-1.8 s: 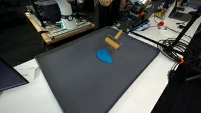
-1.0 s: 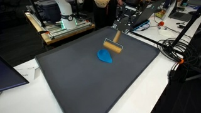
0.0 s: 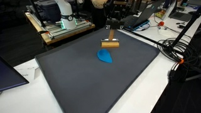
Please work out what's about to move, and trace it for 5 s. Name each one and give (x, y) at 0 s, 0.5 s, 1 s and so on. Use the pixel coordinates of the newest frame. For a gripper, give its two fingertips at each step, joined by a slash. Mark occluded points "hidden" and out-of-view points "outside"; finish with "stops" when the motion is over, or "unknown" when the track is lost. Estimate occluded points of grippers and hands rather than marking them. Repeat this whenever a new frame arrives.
wooden hand roller: (111, 41) (109, 43) (107, 45) (105, 47) (105, 50) (104, 50) (103, 49) (101, 47) (97, 46) (95, 41) (100, 36)
gripper: (110, 26)/(117, 26) (106, 28)/(113, 28) (106, 30)/(113, 29) (105, 36)/(111, 35) (105, 40)/(111, 39) (103, 41)/(109, 40) (101, 41)/(107, 40) (100, 41)/(105, 40) (98, 40)/(103, 39) (90, 34)/(96, 32) (94, 25)/(102, 23)

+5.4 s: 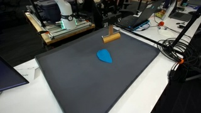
wooden hand roller: (111, 36) (114, 36) (115, 36) (113, 35) (114, 35) (114, 35) (114, 35) (114, 35) (114, 36) (115, 38) (115, 40)
gripper: (106, 22)/(114, 19) (112, 21)/(119, 20) (115, 19)/(122, 20) (115, 18)/(122, 20) (117, 18)/(124, 19) (117, 18)/(123, 20) (117, 18)/(122, 20) (121, 20)/(125, 22) (122, 23)/(127, 25) (123, 26)/(127, 29) (123, 29)/(127, 32)

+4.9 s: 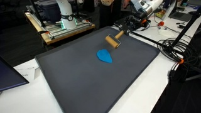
wooden hand roller: (115, 40) (114, 41) (115, 40) (116, 42) (114, 44) (111, 46) (108, 47) (107, 45) (106, 44) stops
gripper: (123, 29)/(127, 31) (123, 30)/(127, 33) (124, 28)/(128, 31) (126, 28)/(131, 32) (124, 29)/(129, 33) (120, 28)/(126, 33) (114, 30)/(122, 34) (110, 28)/(118, 31) (109, 29)/(116, 31) (108, 29)/(115, 31) (106, 31)/(113, 33)

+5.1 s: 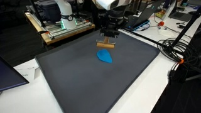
wooden hand roller: (106, 44) (106, 45) (104, 50) (102, 56) (102, 60) (102, 60) (100, 58) (99, 53) (103, 47) (110, 41) (113, 37)
gripper: (105, 32)/(112, 33) (101, 36)/(109, 37) (94, 42)/(102, 44) (93, 50)/(100, 53) (90, 55)/(97, 58) (90, 55)/(96, 59) (88, 51)/(95, 55) (90, 42)/(99, 43) (96, 33)/(106, 32) (105, 23)/(115, 21) (112, 19)/(121, 16)

